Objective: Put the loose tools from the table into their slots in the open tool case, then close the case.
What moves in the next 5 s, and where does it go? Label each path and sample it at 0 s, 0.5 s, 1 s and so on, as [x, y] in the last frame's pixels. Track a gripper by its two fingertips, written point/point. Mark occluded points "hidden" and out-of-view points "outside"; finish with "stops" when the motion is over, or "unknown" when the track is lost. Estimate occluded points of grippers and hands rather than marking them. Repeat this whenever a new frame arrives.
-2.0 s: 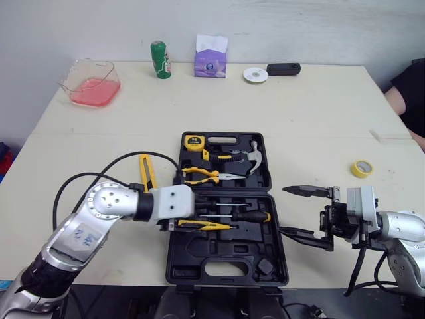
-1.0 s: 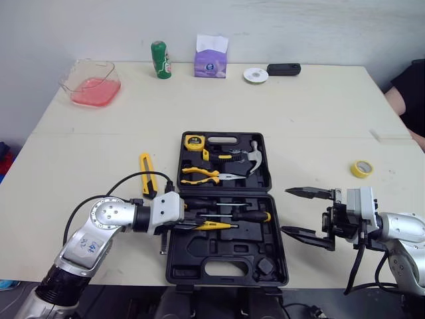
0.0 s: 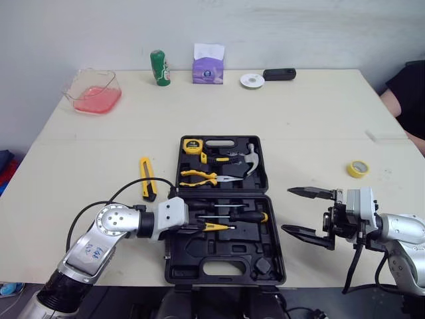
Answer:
yellow voltage tester pen: [204, 227] [202, 228] [203, 229] [201, 229] stops
yellow utility knife: [148, 179] [146, 181] [145, 180] [143, 180] [137, 182] [136, 182] [138, 181] [139, 180] [141, 180] [140, 178] [135, 171]
yellow tape roll: [358, 169] [355, 169] [357, 168] [355, 168] [347, 164] [346, 164] [350, 165] [353, 166] stops
black plastic tool case: [224, 213] [222, 214] [222, 213] [221, 213] stops
left gripper: [206, 225]/[202, 230] [203, 226]/[199, 231] [179, 197]/[170, 206] [78, 191]/[101, 207] [13, 202]/[51, 208] [25, 188]/[64, 192] [74, 182]/[112, 183] [112, 182]/[146, 181] [125, 183]/[151, 181] [135, 181]/[150, 178] [131, 174]/[141, 176]
right gripper: [287, 190]/[281, 227] [287, 189]/[280, 226] [315, 182]/[305, 216] [393, 182]/[367, 207] [422, 192]/[396, 214] [393, 177]/[367, 198] [343, 165]/[324, 191] [308, 159]/[295, 190] [299, 160]/[287, 194] [289, 163]/[279, 199] [287, 168]/[278, 205]

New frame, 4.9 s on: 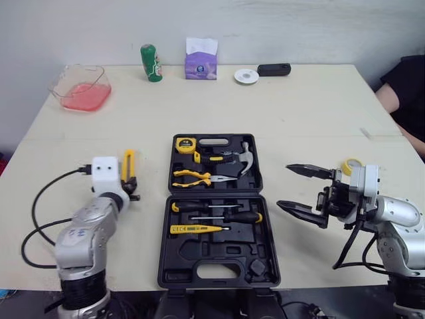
yellow utility knife: [128, 173] [163, 161] [186, 199] [208, 236] [219, 251] [221, 253] [220, 253] stops
left gripper: [124, 178]/[134, 177] [159, 158]/[167, 174] [179, 194]/[185, 210] [199, 230]/[203, 246] [211, 236]/[211, 262] [219, 223]/[213, 263] [217, 215]/[205, 262] [222, 236]/[218, 252] [224, 244]/[222, 251] [225, 246]/[224, 252] [220, 245]/[218, 252]
right gripper: [286, 166]/[276, 203] [291, 176]/[286, 213] [298, 189]/[294, 227] [305, 201]/[303, 242] [310, 205]/[308, 247] [313, 204]/[310, 246] [318, 208]/[314, 249] [319, 208]/[316, 249] [319, 208]/[315, 249] [319, 209]/[315, 249] [326, 204]/[319, 241]

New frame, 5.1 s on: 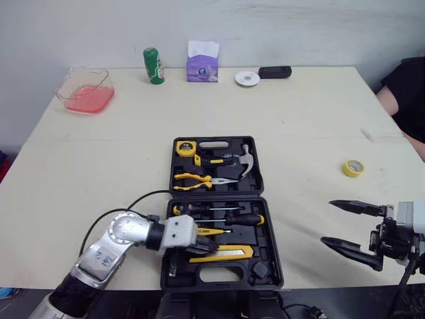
yellow tape roll: [353, 168] [350, 167] [347, 165] [344, 163] [346, 163] [347, 163] [344, 161] [343, 160] [342, 161] [333, 158] [325, 156]
left gripper: [218, 245]/[216, 251] [132, 171]/[148, 200] [85, 171]/[111, 188] [38, 171]/[74, 176] [148, 153]/[166, 183] [196, 158]/[209, 196] [205, 170]/[215, 214] [207, 176]/[217, 223] [208, 178]/[217, 225] [206, 184]/[213, 230] [205, 190]/[209, 236]
right gripper: [329, 202]/[320, 239] [403, 177]/[374, 200] [414, 175]/[396, 196] [424, 173]/[419, 192] [371, 158]/[352, 178] [350, 161]/[337, 182] [344, 159]/[333, 180] [341, 158]/[329, 180] [338, 158]/[326, 180] [331, 157]/[324, 173] [324, 157]/[321, 165]

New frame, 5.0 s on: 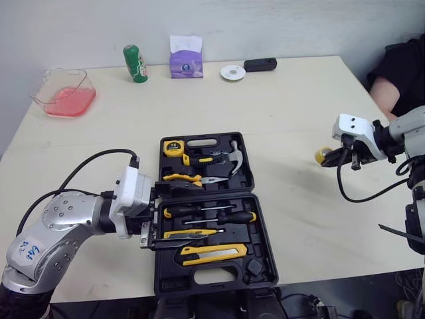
yellow tape roll: [325, 156] [281, 204] [260, 249] [255, 261] [258, 265] [257, 263] [258, 265] [259, 266] [256, 265] stops
left gripper: [205, 190]/[209, 236] [195, 195]/[198, 242] [195, 211]/[199, 257] [188, 213]/[193, 259] [185, 217]/[189, 262] [188, 214]/[192, 259] [189, 212]/[194, 257] [188, 211]/[193, 256] [186, 208]/[190, 252] [183, 205]/[189, 247] [159, 189]/[173, 223]
right gripper: [323, 157]/[321, 165] [283, 205]/[282, 216] [262, 250]/[263, 261] [256, 260]/[258, 271] [258, 263]/[260, 274] [257, 260]/[264, 274] [263, 260]/[277, 282] [263, 254]/[267, 264] [253, 258]/[257, 266] [245, 262]/[248, 268] [258, 215]/[260, 220]

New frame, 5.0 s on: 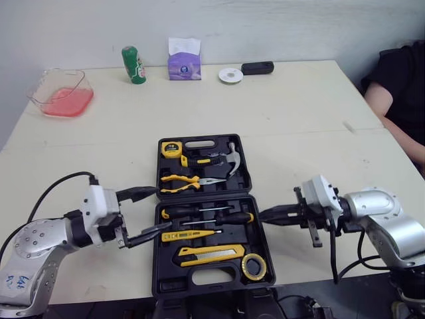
yellow voltage tester pen: [191, 235] [193, 234] [192, 231] [192, 223] [191, 216] stops
yellow utility knife: [209, 255] [210, 254] [209, 251] [209, 242] [207, 234] stops
yellow tape roll: [254, 266] [255, 266] [254, 264] [252, 255] [250, 246] [251, 246] [252, 245] stops
black plastic tool case: [211, 217] [212, 216] [211, 214] [211, 206] [210, 200] [211, 199] [211, 198] stops
left gripper: [159, 189]/[173, 223] [126, 192]/[138, 205] [148, 195]/[153, 203] [163, 191]/[163, 196] [154, 186]/[158, 190] [145, 169]/[149, 173] [149, 162]/[152, 166] [161, 164]/[162, 169] [170, 162]/[170, 168] [173, 163]/[173, 169] [176, 164]/[175, 169]
right gripper: [258, 215]/[260, 220] [271, 195]/[272, 200] [258, 192]/[259, 198] [250, 186]/[252, 191] [253, 179]/[253, 186] [257, 167]/[258, 172] [250, 160]/[252, 165] [242, 160]/[244, 166] [240, 161]/[242, 167] [241, 157]/[243, 163] [242, 150]/[244, 156]

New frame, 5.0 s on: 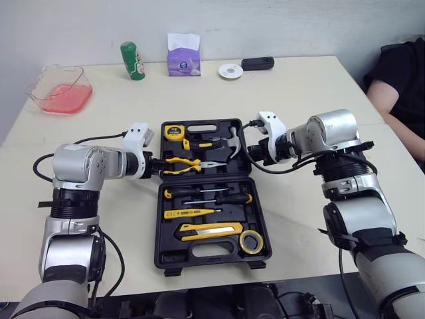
yellow voltage tester pen: [192, 213] [190, 199] [189, 190] hidden hidden hidden hidden hidden hidden hidden hidden
yellow utility knife: [209, 231] [206, 215] [204, 206] hidden hidden hidden hidden hidden hidden hidden hidden
yellow tape roll: [251, 242] [246, 226] [244, 216] hidden hidden hidden hidden hidden hidden hidden hidden
black plastic tool case: [211, 195] [206, 170] [208, 166] [217, 192] [222, 203] [224, 203] [224, 203] [215, 199] [217, 197] stops
left gripper: [176, 164]/[175, 169] [165, 146]/[168, 151] [147, 144]/[156, 152] [118, 167]/[139, 183] [104, 170]/[130, 191] [144, 186]/[151, 193] [167, 202]/[168, 206] [166, 213]/[167, 217] [155, 206]/[156, 210] [156, 182]/[157, 186] [165, 168]/[166, 172]
right gripper: [242, 150]/[244, 156] [244, 140]/[244, 146] [254, 142]/[251, 151] [274, 160]/[266, 178] [298, 174]/[287, 195] [290, 185]/[287, 192] [271, 185]/[271, 189] [255, 174]/[256, 179] [268, 168]/[268, 173] [277, 195]/[277, 199] [268, 218]/[267, 222]

